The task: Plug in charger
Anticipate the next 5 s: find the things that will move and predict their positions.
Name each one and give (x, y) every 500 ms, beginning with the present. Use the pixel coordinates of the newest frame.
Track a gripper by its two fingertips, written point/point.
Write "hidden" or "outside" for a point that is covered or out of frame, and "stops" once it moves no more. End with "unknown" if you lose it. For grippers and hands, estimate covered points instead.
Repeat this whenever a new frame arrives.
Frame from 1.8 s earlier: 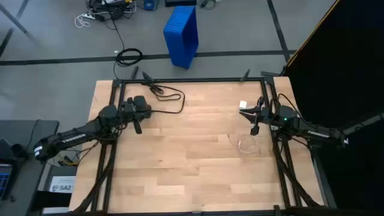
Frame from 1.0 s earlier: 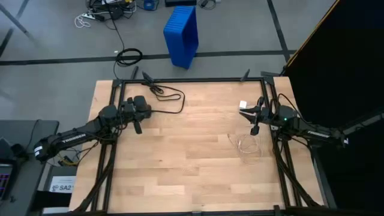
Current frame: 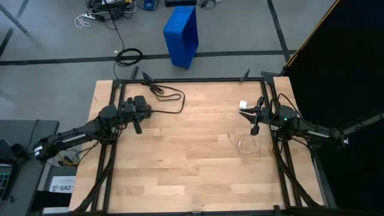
robot's left gripper: (152, 112)/(152, 112) (152, 112)/(152, 112) (152, 112)/(152, 112) (152, 112)/(152, 112) (152, 109)/(152, 109) (143, 96)/(145, 99) (141, 90)/(148, 95) (136, 88)/(144, 93) (135, 87)/(145, 93) (137, 94)/(147, 100) (134, 98)/(144, 103)

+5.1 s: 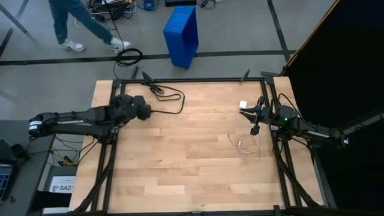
black power strip tower: (142, 107) (146, 108) (150, 108) (156, 109) (172, 110) (183, 113) (185, 123) (191, 124) (192, 122) stops
robot's left gripper: (134, 99)/(144, 104) (137, 101)/(148, 105) (139, 101)/(148, 104) (153, 101)/(160, 104) (167, 104)/(174, 109) (179, 105)/(186, 111) (180, 119)/(187, 124) (187, 120)/(195, 126) (189, 116)/(197, 122) stops
robot's right gripper: (240, 111)/(240, 110) (240, 112)/(240, 110) (240, 111)/(240, 110) (240, 111)/(240, 109) (240, 111)/(240, 109) (240, 110)/(240, 109) (240, 110)/(240, 109) (241, 109)/(241, 108) (235, 119)/(235, 117) (225, 126)/(226, 121) (205, 130)/(208, 118)

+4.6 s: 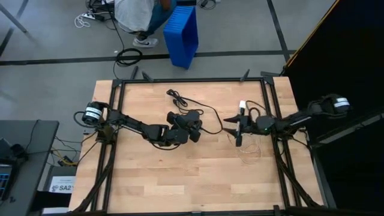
black power strip tower: (193, 121) (195, 122) (196, 123) (199, 125) (203, 127) (203, 128) (201, 128) stops
robot's left gripper: (190, 115)/(198, 120) (191, 115)/(199, 121) (193, 118)/(200, 124) (193, 118)/(200, 126) (192, 115)/(199, 124) (193, 116)/(199, 125) (191, 116)/(196, 126) (181, 116)/(186, 125) (182, 119)/(187, 128) stops
robot's right gripper: (222, 128)/(223, 120) (201, 130)/(205, 118) (191, 128)/(194, 118) (192, 131)/(195, 122) (200, 132)/(200, 124) (200, 133)/(199, 125) (197, 133)/(196, 125) (197, 136)/(197, 123) (204, 132)/(204, 120) (217, 121)/(221, 109) (231, 108)/(241, 102)

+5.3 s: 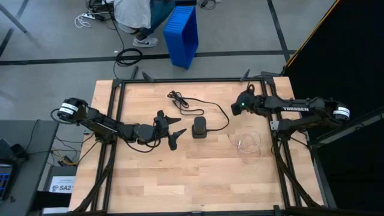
white charger block: (242, 105) (242, 105) (242, 105) (242, 106) (226, 125) (213, 148) (209, 157) stops
robot's left gripper: (182, 120)/(187, 129) (183, 120)/(187, 129) (183, 121)/(187, 130) (183, 121)/(187, 130) (183, 121)/(187, 130) (183, 121)/(187, 130) (184, 131)/(187, 140) (184, 137)/(186, 147) (185, 135)/(187, 145) stops
robot's right gripper: (237, 104)/(248, 100) (235, 106)/(246, 104) (235, 107)/(244, 104) (236, 109)/(240, 107) (220, 128)/(222, 123) (208, 153)/(208, 147) (206, 160)/(206, 155) (208, 160)/(208, 154) (208, 162)/(209, 155) (207, 163)/(207, 156) (208, 158)/(209, 151)

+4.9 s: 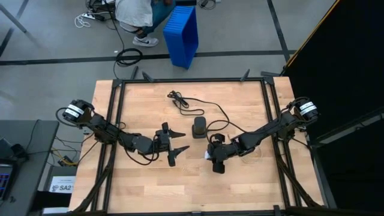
thin white charging cable: (247, 146) (247, 146) (247, 146) (247, 146) (247, 146) (246, 146) (236, 152) (232, 153) stops
robot's right gripper: (207, 158)/(208, 152) (211, 159)/(212, 151) (217, 153)/(218, 145) (230, 138)/(233, 134) (229, 138)/(231, 134) (228, 141)/(228, 141) (218, 154)/(218, 154) (218, 162)/(218, 162) (216, 166)/(216, 166) (224, 151)/(224, 151) (225, 151)/(225, 151)

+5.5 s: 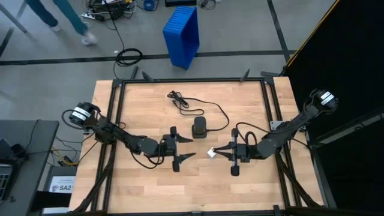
thin white charging cable: (227, 153) (226, 154) (225, 153) (225, 152) (224, 152) (224, 152) (222, 151) (220, 152) (217, 152) stops
robot's left gripper: (194, 141)/(196, 153) (208, 146)/(209, 158) (211, 145)/(212, 156) (211, 143)/(212, 154) (211, 144)/(212, 150) (212, 148)/(212, 148) (200, 148)/(200, 148) (186, 153)/(186, 153) (175, 162)/(175, 162) (165, 163)/(165, 163) (155, 157)/(155, 157)
robot's right gripper: (213, 151)/(213, 151) (211, 154)/(211, 154) (211, 153)/(211, 153) (209, 150)/(209, 150) (208, 150)/(208, 150) (208, 149)/(208, 149) (213, 153)/(213, 151) (216, 152)/(217, 148) (225, 151)/(227, 147) (228, 156)/(228, 152) (235, 147)/(236, 144)

